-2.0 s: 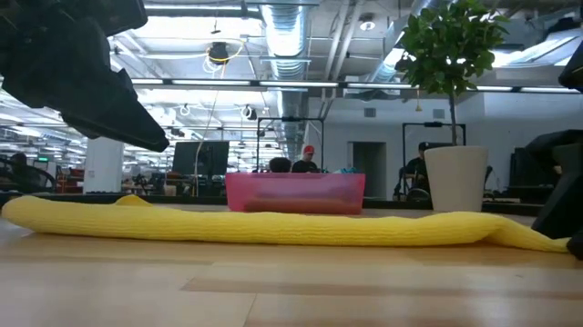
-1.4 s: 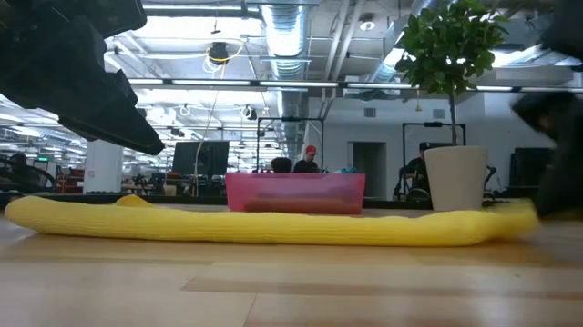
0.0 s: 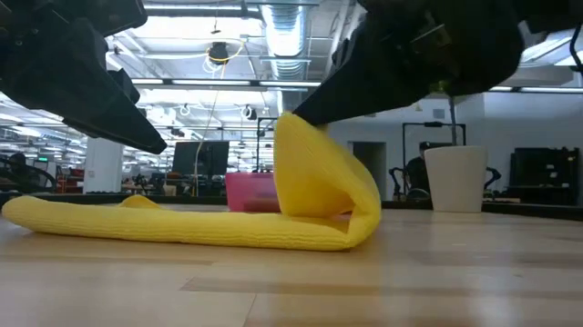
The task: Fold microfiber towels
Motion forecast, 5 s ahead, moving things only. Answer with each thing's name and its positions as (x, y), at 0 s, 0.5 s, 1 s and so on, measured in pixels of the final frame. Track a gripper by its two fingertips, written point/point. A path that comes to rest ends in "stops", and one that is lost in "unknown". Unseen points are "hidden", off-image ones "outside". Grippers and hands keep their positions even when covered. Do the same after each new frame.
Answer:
yellow microfiber towel: (238, 208) (231, 213) (226, 221) (226, 221) (225, 222) (222, 225) (220, 226) stops
robot's left gripper: (163, 150)/(157, 144) (166, 148)/(160, 143) (178, 130)/(174, 121) (287, 111)/(293, 103) (265, 190)/(267, 194) (230, 225)/(228, 233) (218, 234)/(216, 243) (216, 235)/(214, 243) (217, 234)/(215, 242) (216, 170)/(213, 172) (115, 165)/(116, 162)
robot's right gripper: (292, 124)/(291, 124) (285, 125)/(283, 125) (284, 124)/(283, 129) (334, 148)/(335, 149) (337, 186)/(338, 183) (316, 162)/(319, 160) (277, 195)/(284, 190) (274, 139)/(280, 139) (287, 187)/(291, 185) (277, 243)/(283, 236) (277, 244)/(283, 236)

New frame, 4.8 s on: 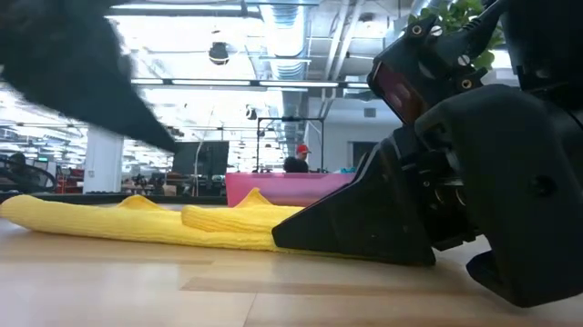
yellow microfiber towel: (215, 226) (215, 226) (215, 226) (215, 226) (215, 226) (215, 226) (214, 226) (213, 226) (211, 226) (210, 223) (225, 216)
robot's left gripper: (177, 151)/(178, 153) (35, 170)/(38, 163) (11, 235)/(14, 245) (16, 231)/(16, 243) outside/(19, 179) outside/(24, 220) outside/(34, 201) (25, 226)/(65, 203) (26, 231)/(42, 223) (51, 185)/(52, 185) (91, 160)/(92, 159)
robot's right gripper: (277, 243)/(284, 236) (277, 244)/(283, 237) (277, 244)/(283, 237) (278, 244)/(284, 237) (276, 242)/(283, 235) (276, 242)/(282, 236) (275, 242)/(281, 235) (275, 241)/(281, 235) (264, 147)/(270, 151) (256, 131)/(265, 138) (215, 207)/(227, 205)

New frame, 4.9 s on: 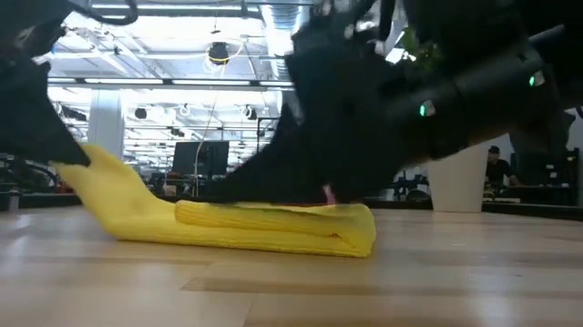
yellow microfiber towel: (223, 218) (233, 210) (243, 201) (253, 193) (257, 192) (262, 199) (269, 210) (274, 217) (277, 216) (279, 214) (285, 211)
robot's left gripper: (84, 167)/(84, 167) (150, 115)/(150, 115) (230, 80)/(230, 80) (242, 95)/(243, 95) (258, 88)/(258, 88) (269, 108)/(269, 108) (316, 140)/(316, 140) (330, 182)/(333, 181) (323, 194)/(360, 171) (347, 179)/(391, 145) (289, 66)/(313, 30)
robot's right gripper: (210, 196)/(223, 195) (215, 229)/(227, 226) (215, 229)/(227, 226) (217, 230)/(229, 227) (293, 165)/(299, 165) (330, 240)/(335, 231) (323, 240)/(329, 232) (324, 241)/(329, 233) (324, 242)/(330, 234) (327, 243)/(332, 235) (331, 241)/(335, 232)

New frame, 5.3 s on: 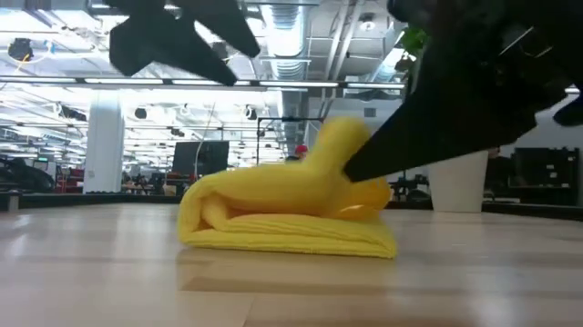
robot's left gripper: (237, 83)/(257, 58) (208, 124)/(226, 99) (190, 150)/(206, 127) (192, 148)/(208, 124) (193, 146)/(209, 123) (194, 144)/(209, 123) (194, 144)/(210, 122) (197, 140)/(213, 119) (226, 161)/(244, 140) (234, 170)/(253, 150) (239, 165)/(259, 145)
robot's right gripper: (348, 175)/(350, 174) (337, 107)/(343, 115) (230, 141)/(242, 147) (307, 188)/(315, 186) (295, 158)/(304, 159) (277, 172)/(299, 175) (284, 209)/(300, 207) (303, 200)/(307, 200) (342, 189)/(343, 189) (389, 177)/(400, 171) (338, 146)/(352, 147)

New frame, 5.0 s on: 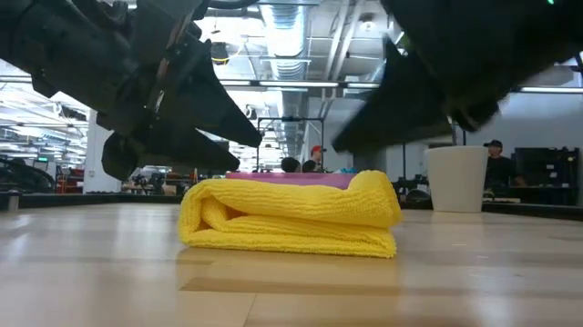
yellow microfiber towel: (290, 216) (294, 216) (294, 222) (298, 223) (300, 223) (299, 223) (299, 222) (297, 221) (299, 218) (302, 221) (302, 222)
robot's left gripper: (239, 165)/(259, 145) (248, 168)/(267, 145) (252, 185)/(270, 163) (241, 238)/(261, 222) (244, 237)/(264, 222) (249, 151)/(266, 138) (249, 221)/(257, 224) (250, 224)/(256, 225) (255, 199)/(261, 198) (244, 155)/(250, 150) (289, 170)/(299, 157)
robot's right gripper: (338, 146)/(352, 147) (370, 179)/(379, 180) (327, 172)/(337, 176) (352, 229)/(359, 225) (319, 207)/(329, 203) (319, 229)/(330, 225) (320, 232)/(330, 227) (301, 136)/(312, 141) (319, 230)/(329, 230) (381, 62)/(384, 81) (391, 84)/(388, 116)

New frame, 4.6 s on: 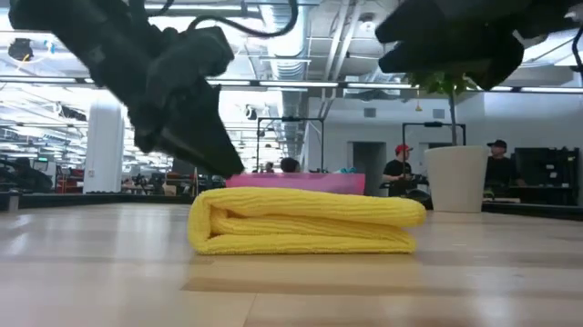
yellow microfiber towel: (302, 222) (302, 222) (302, 222) (302, 222) (302, 222) (302, 222) (302, 222) (300, 222) (297, 221) (299, 211) (311, 170)
robot's left gripper: (233, 176)/(242, 173) (292, 175)/(302, 162) (265, 177)/(275, 154) (144, 201)/(154, 181) (169, 190)/(195, 164) (176, 233)/(210, 208) (185, 233)/(226, 202) (198, 237)/(253, 192) (227, 249)/(255, 228) (264, 206)/(265, 205) (294, 150)/(295, 149)
robot's right gripper: (377, 42)/(381, 70) (381, 91)/(382, 118) (385, 179)/(395, 191) (407, 137)/(422, 165) (398, 159)/(419, 184) (392, 167)/(416, 193) (385, 172)/(411, 198) (355, 209)/(383, 237) (339, 225)/(364, 248) (345, 225)/(347, 227) (334, 152)/(335, 153)

